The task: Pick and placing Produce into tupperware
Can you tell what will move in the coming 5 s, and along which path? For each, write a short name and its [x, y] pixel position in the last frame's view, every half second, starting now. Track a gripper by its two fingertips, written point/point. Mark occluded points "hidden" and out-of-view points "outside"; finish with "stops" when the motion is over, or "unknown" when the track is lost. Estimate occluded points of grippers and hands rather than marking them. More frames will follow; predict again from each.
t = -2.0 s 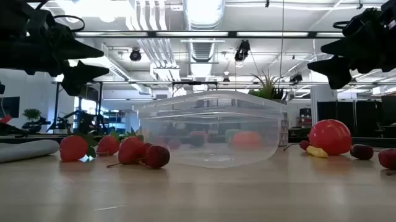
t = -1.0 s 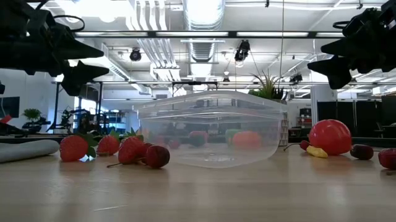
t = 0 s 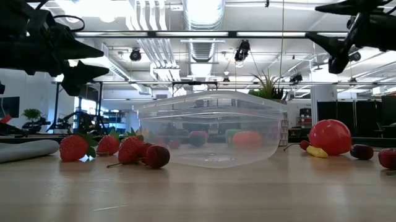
large red pomegranate: [330, 137] [330, 137] [330, 137] [330, 137] [330, 137] [330, 137] [330, 137] [330, 137] [331, 137] [327, 129] [297, 89]
robot's left gripper: [107, 77]/[103, 64] [109, 43]/[104, 22] [108, 45]/[105, 26] [110, 57]/[109, 38] [110, 62]/[105, 43] stops
robot's right gripper: [311, 14]/[304, 36] [315, 29]/[312, 49] [300, 21]/[297, 42] [324, 76]/[342, 86] [337, 92]/[364, 101] [331, 109]/[358, 116] [314, 124]/[346, 129] [315, 138]/[350, 140] [312, 143]/[349, 145] [312, 136]/[345, 139] [281, 89]/[306, 96]

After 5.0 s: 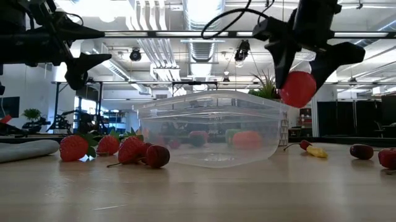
large red pomegranate: [297, 89] [249, 57] [227, 89] [188, 133] [195, 133] [202, 134] stops
robot's left gripper: [110, 63]/[106, 45] [110, 63]/[106, 45] [110, 67]/[107, 47] [111, 59]/[106, 38] [129, 70]/[133, 56] [141, 111]/[145, 112] [143, 113]/[145, 114] [152, 124]/[153, 125] [160, 104]/[165, 106] [147, 112]/[155, 112] [142, 124]/[145, 125]
robot's right gripper: [281, 89]/[306, 96] [233, 52]/[254, 72] [216, 74]/[240, 96] [230, 37]/[253, 61] [269, 37]/[295, 49] [282, 49]/[308, 55] [303, 51]/[330, 55] [324, 56]/[350, 63] [329, 58]/[354, 66] stops

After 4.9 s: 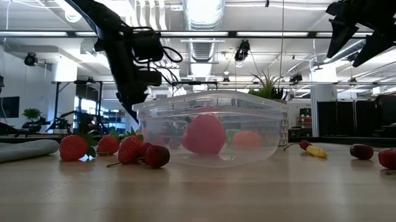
large red pomegranate: [204, 134] [204, 134] [204, 134] [204, 134] [204, 134] [204, 134] [204, 134] [203, 134] [213, 134] [220, 135] [215, 135]
pale orange peach: [149, 135] [149, 135] [151, 135] [152, 134] [160, 118] [177, 78] [199, 80] [211, 113] hidden hidden hidden
robot's left gripper: [141, 123]/[144, 125] [144, 127]/[147, 128] [147, 136]/[149, 139] [147, 136]/[149, 139] [155, 127]/[157, 129] [172, 88]/[174, 80] [197, 87]/[200, 71] [201, 100]/[214, 88] [188, 92]/[203, 77] [163, 82]/[176, 75] [172, 78]/[185, 67]
robot's right gripper: [329, 58]/[353, 66] [330, 59]/[354, 66] [331, 60]/[355, 67] [330, 60]/[355, 67] [331, 60]/[355, 67] [333, 61]/[354, 67] [334, 60]/[351, 68] [334, 59]/[352, 68] [333, 59]/[351, 68] [334, 61]/[350, 69] [328, 73]/[348, 87]

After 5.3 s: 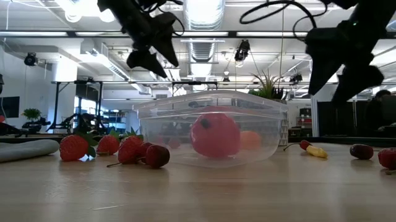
red cherry with stem: [306, 146] [306, 146] [306, 146] [306, 145] [303, 139] [294, 124] [286, 108] [272, 110] [256, 123] [245, 135] [238, 146]
robot's left gripper: [165, 76]/[175, 66] [155, 78]/[163, 70] [155, 78]/[163, 70] [156, 78]/[163, 70] [156, 78]/[164, 69] [156, 78]/[164, 69] [156, 77]/[164, 69] [144, 83]/[149, 77] [120, 96]/[124, 89] [105, 101]/[101, 86] [81, 115]/[56, 107]
robot's right gripper: [311, 97]/[330, 109] [303, 124]/[322, 129] [300, 139]/[318, 140] [300, 148]/[312, 147] [300, 149]/[307, 148] [303, 152]/[307, 151] [301, 142]/[304, 143] [244, 70]/[248, 75] [235, 70]/[240, 78] [238, 69]/[253, 86] [265, 75]/[275, 85]

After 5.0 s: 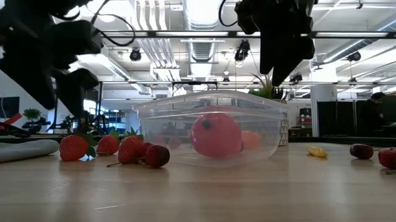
red cherry with stem: hidden hidden hidden hidden [86, 120] [133, 75] [173, 71] [171, 123] [166, 146] stops
robot's left gripper: [81, 115]/[56, 107] [77, 149]/[51, 150] [78, 154]/[62, 155] [75, 153]/[63, 154] [79, 135]/[71, 135] [144, 63]/[141, 60] [178, 83]/[175, 79] [181, 66]/[182, 48] [127, 73]/[126, 62] [112, 94]/[110, 88] [107, 108]/[107, 107]
robot's right gripper: [265, 75]/[275, 85] [267, 75]/[277, 85] [269, 78]/[278, 86] [270, 79]/[279, 87] [267, 68]/[276, 77] [282, 45]/[290, 55] [315, 37]/[322, 46] [363, 47]/[363, 58] [384, 82]/[378, 89] [381, 117]/[364, 117] [367, 145]/[353, 136]

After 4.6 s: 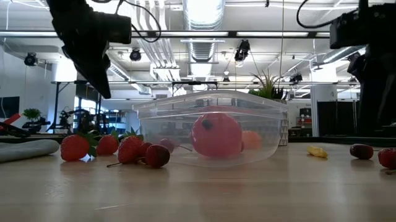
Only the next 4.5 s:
dark maroon cherry: [362, 152] [362, 152] [362, 152] [362, 152] [362, 152] [361, 152] [351, 131] hidden hidden hidden
robot's left gripper: [109, 97]/[108, 92] [108, 110]/[108, 109] [113, 109]/[113, 108] [114, 109]/[114, 108] [114, 108]/[114, 108] [114, 109]/[114, 108] [115, 108]/[115, 108] [123, 107]/[123, 105] [121, 111]/[122, 109] [105, 123]/[107, 119]
robot's right gripper: [380, 124]/[362, 121] [367, 149]/[352, 141] [370, 160]/[355, 151] [370, 160]/[358, 153] [365, 160]/[359, 156] [356, 159]/[353, 157] [352, 149]/[350, 148] [287, 85]/[288, 88] [241, 84]/[242, 89] [221, 70]/[229, 83]

